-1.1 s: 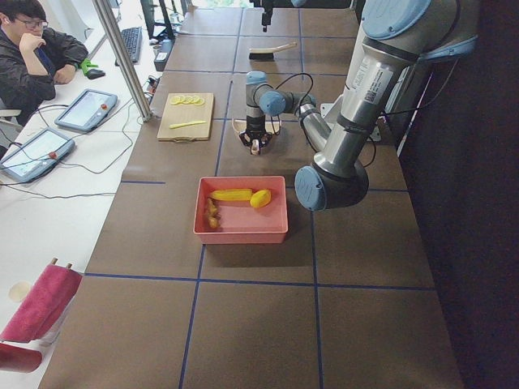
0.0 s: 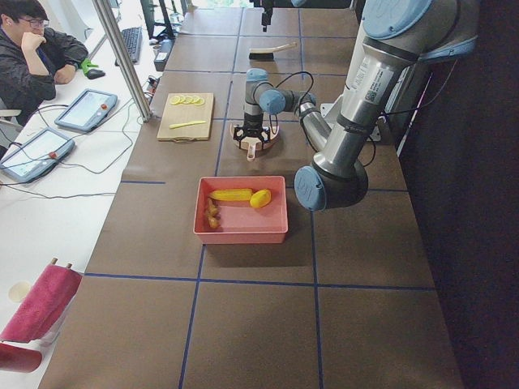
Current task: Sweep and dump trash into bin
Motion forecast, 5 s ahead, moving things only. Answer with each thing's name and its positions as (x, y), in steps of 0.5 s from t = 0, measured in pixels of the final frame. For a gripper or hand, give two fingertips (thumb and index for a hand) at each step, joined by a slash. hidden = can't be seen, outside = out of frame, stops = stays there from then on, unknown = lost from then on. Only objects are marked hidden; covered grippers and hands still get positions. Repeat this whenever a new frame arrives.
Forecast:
human hand on the left: (37, 36)/(45, 40) (37, 34)/(45, 36) (37, 31)/(44, 32) (37, 28)/(44, 28) (37, 28)/(44, 28) (38, 28)/(45, 29) (39, 29)/(46, 29) (52, 37)/(58, 36) (84, 60)/(89, 56) (88, 65)/(95, 61) (90, 68)/(98, 64)
human hand on the right: (58, 75)/(56, 81) (58, 74)/(56, 81) (59, 74)/(57, 80) (59, 73)/(58, 80) (59, 73)/(58, 81) (59, 74)/(58, 81) (59, 74)/(58, 81) (59, 74)/(58, 81) outside outside (66, 67)/(62, 75)
robot's left gripper: (242, 149)/(262, 151) (228, 138)/(250, 140) (213, 154)/(236, 151) (211, 185)/(227, 169) (214, 231)/(222, 207) (217, 255)/(221, 227) (218, 280)/(223, 252) (223, 288)/(227, 260) (226, 282)/(229, 253) stops
robot's right gripper: (265, 31)/(269, 25) (265, 31)/(269, 24) (261, 29)/(265, 23) (257, 24)/(261, 19) (254, 17)/(257, 12) (254, 9)/(255, 4) (258, 6)/(258, 0) (259, 6)/(258, 0) (260, 6)/(260, 0) outside outside

